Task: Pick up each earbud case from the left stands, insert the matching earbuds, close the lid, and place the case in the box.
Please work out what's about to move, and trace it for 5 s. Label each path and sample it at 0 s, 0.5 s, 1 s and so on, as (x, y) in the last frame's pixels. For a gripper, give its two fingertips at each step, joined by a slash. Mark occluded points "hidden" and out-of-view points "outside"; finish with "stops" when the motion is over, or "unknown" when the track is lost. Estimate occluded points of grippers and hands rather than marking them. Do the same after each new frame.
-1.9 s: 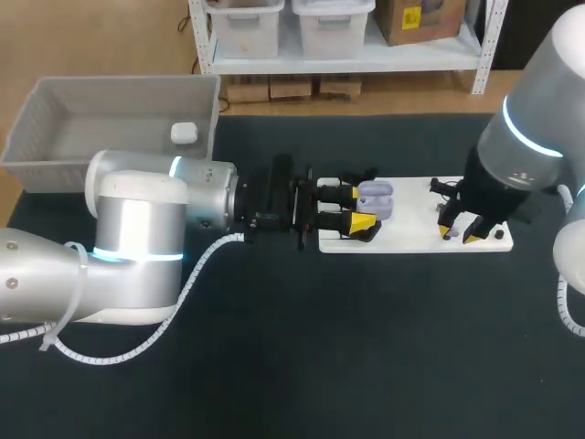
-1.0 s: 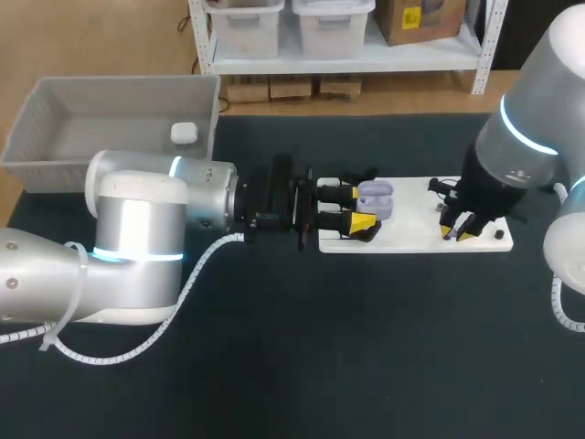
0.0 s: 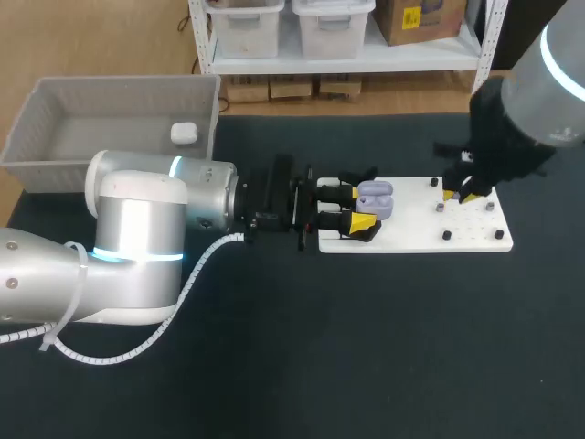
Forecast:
purple earbud: (455, 197) (417, 185) (391, 180) (381, 187) (374, 193) (373, 194) (372, 194) (369, 198) stops
robot's right gripper: (449, 197)/(460, 199) (416, 175)/(427, 174) (380, 182)/(390, 179) (372, 190)/(382, 187) (367, 194)/(377, 191) (367, 196)/(377, 192) (367, 196)/(376, 192) (364, 197)/(376, 193) (359, 162)/(410, 159) (381, 154)/(438, 164) (381, 174)/(438, 183)

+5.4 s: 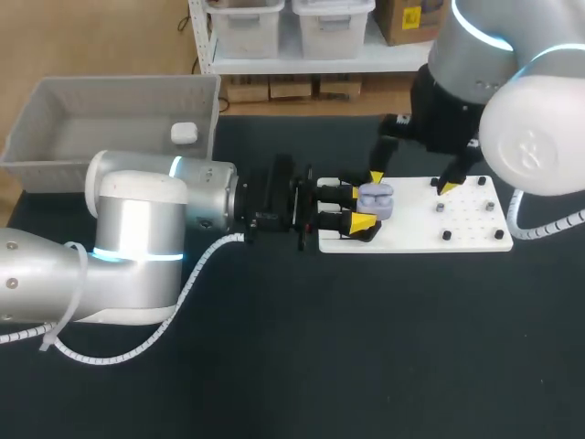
purple earbud case: (375, 202) (374, 204) (334, 179) (252, 116) (226, 87) (209, 71) (209, 68) (208, 70) (199, 77) (191, 84) (186, 89)
robot's left gripper: (374, 204)/(374, 217) (374, 204)/(374, 217) (332, 180)/(334, 192) (247, 114)/(252, 127) (213, 78)/(220, 89) (199, 74)/(208, 84) (194, 70)/(206, 77) (198, 79)/(210, 86) (199, 90)/(211, 98) (192, 95)/(203, 103) (167, 99)/(180, 106)
robot's right gripper: (380, 182)/(438, 191) (376, 157)/(434, 166) (417, 157)/(477, 165) (426, 166)/(487, 174) stops

